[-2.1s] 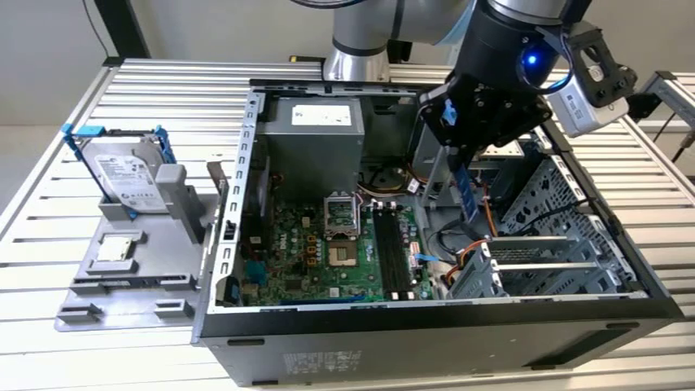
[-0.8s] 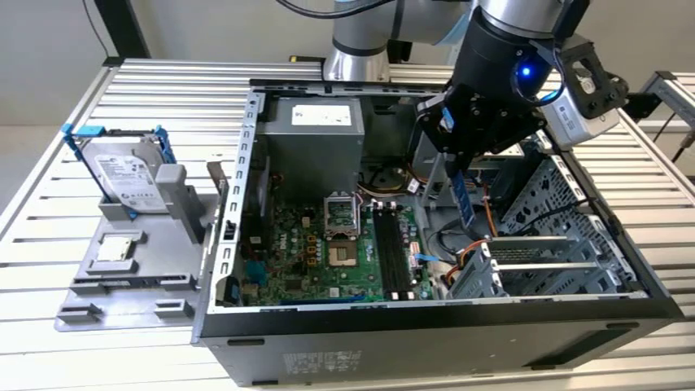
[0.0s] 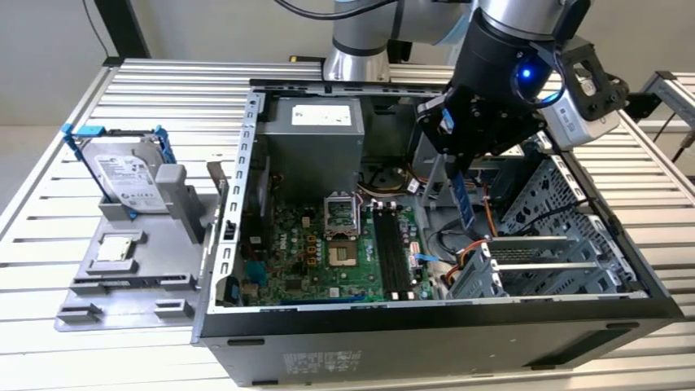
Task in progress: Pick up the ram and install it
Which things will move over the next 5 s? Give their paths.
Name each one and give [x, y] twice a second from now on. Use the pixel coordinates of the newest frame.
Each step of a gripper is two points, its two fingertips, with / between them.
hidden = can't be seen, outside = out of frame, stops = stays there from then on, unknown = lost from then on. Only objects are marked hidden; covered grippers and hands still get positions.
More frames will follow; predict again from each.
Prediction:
blue RAM stick: [460, 194] [459, 198] [458, 202] [457, 205] [456, 209] [453, 213] [448, 217] [443, 220] [433, 223] [424, 226] [417, 228]
gripper: [452, 173]/[452, 173] [452, 177]/[452, 177] [451, 181]/[451, 181] [448, 185]/[448, 185] [446, 190]/[446, 190] [444, 195]/[444, 195] [444, 198]/[444, 198] [438, 203]/[438, 203] [426, 208]/[426, 208] [414, 212]/[414, 212] [412, 216]/[412, 216]

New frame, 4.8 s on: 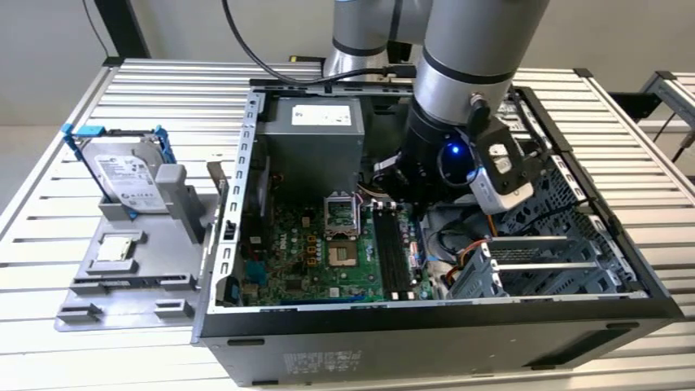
blue RAM stick: [418, 227] [416, 229] [414, 231] [413, 232] [411, 235] [410, 237] [409, 240] [408, 241] stops
gripper: [413, 215]/[413, 215] [411, 217]/[411, 217] [410, 220]/[410, 220] [409, 221]/[409, 221] [408, 224]/[408, 224] [406, 226]/[406, 226] [405, 228]/[405, 228] [405, 229]/[405, 229] stops

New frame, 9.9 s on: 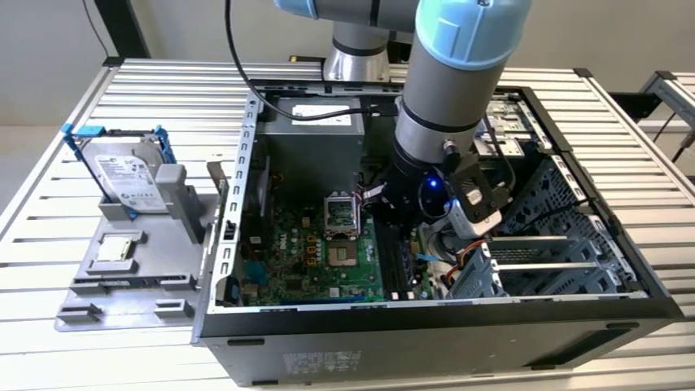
gripper: [400, 234]/[400, 234] [399, 235]/[399, 235] [399, 235]/[399, 235] [401, 236]/[401, 236] [401, 236]/[401, 236] [400, 237]/[400, 237] [400, 238]/[400, 238] [399, 238]/[399, 238] [430, 232]/[371, 235] [434, 224]/[373, 227] [436, 219]/[374, 223]

